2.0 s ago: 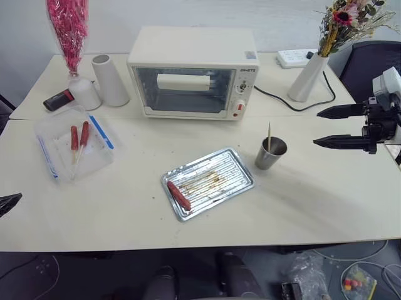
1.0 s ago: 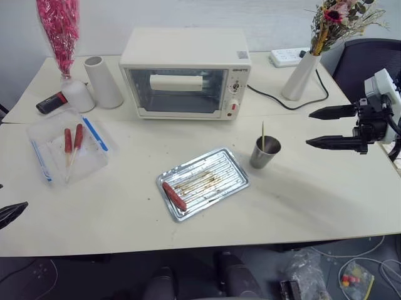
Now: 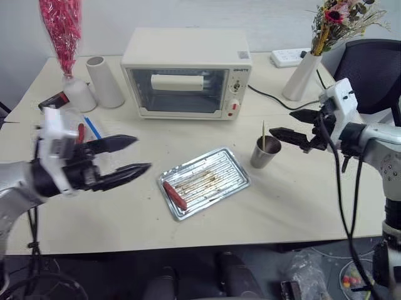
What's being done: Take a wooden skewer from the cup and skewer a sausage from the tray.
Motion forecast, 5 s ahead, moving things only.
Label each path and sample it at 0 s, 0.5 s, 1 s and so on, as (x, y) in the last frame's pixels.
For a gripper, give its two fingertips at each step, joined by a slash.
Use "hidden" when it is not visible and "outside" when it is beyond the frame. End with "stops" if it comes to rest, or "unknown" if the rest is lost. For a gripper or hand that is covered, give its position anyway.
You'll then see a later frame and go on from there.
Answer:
wooden skewer: (264, 144) (265, 144) (265, 143) (265, 143) (278, 87) (221, 97) (223, 94) (214, 104) (212, 105) (213, 103) (164, 118)
left gripper: (138, 139)/(152, 164) (170, 137)/(182, 162) (171, 134)/(183, 159) (172, 132)/(185, 157) (181, 114)/(198, 137) (194, 103)/(217, 124) (192, 106)/(214, 125) (198, 105)/(214, 117) (203, 106)/(215, 117) (205, 108)/(208, 112) (159, 121)/(162, 124)
right gripper: (289, 113)/(269, 130) (284, 123)/(263, 131) (275, 127)/(262, 132) (267, 131)/(262, 134) (283, 64)/(281, 67) (227, 81)/(225, 84) (232, 77)/(230, 81) (225, 88)/(222, 93) (223, 89)/(221, 94) (224, 88)/(222, 93) (231, 109)/(222, 113)

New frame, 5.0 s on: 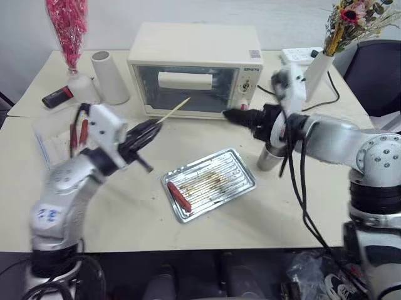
wooden skewer: (164, 118) (133, 163) (124, 156) (123, 153) (123, 150) (123, 147) (123, 147) (123, 144) (123, 143) (134, 151) (155, 165)
red sausage: (179, 196) (180, 196) (179, 196) (181, 192) (182, 188) (184, 184) (185, 178) (185, 178) (182, 180) (198, 177) (217, 169)
left gripper: (159, 121)/(162, 124) (129, 163)/(131, 167) (120, 156)/(122, 161) (119, 152)/(122, 157) (120, 149)/(122, 153) (119, 146)/(122, 151) (119, 146)/(121, 151) (118, 144)/(121, 148) (118, 143)/(121, 148) (129, 150)/(131, 155) (147, 163)/(148, 169)
right gripper: (231, 109)/(222, 113) (210, 177)/(199, 196) (191, 189)/(183, 209) (190, 187)/(183, 204) (192, 184)/(187, 198) (187, 179)/(180, 196) (186, 176)/(185, 185) (184, 174)/(183, 184) (176, 177)/(176, 183) (195, 174)/(194, 181) (215, 165)/(213, 173)

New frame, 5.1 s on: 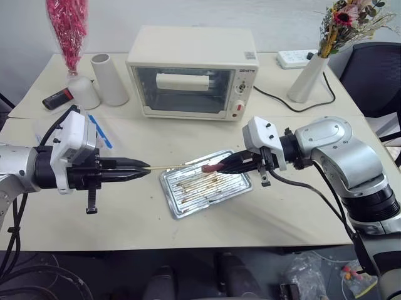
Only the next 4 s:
wooden skewer: (160, 167) (161, 171) (164, 171) (162, 167) (164, 167) (171, 164) (171, 159) (120, 153) (55, 139)
red sausage: (221, 167) (221, 165) (219, 165) (219, 166) (219, 164) (212, 162) (207, 155) (146, 140) (66, 118)
left gripper: (150, 166)/(151, 171) (152, 169)/(153, 175) (156, 169)/(157, 174) (153, 164)/(154, 170) (155, 164)/(155, 169) (162, 162)/(163, 167) (162, 157)/(163, 163) (114, 152)/(117, 156) (54, 141)/(58, 142)
right gripper: (219, 163)/(217, 171) (219, 161)/(217, 169) (217, 161)/(214, 170) (217, 163)/(215, 171) (217, 161)/(215, 169) (210, 159)/(208, 167) (208, 152)/(208, 164) (206, 136)/(206, 158) (207, 113)/(204, 144)

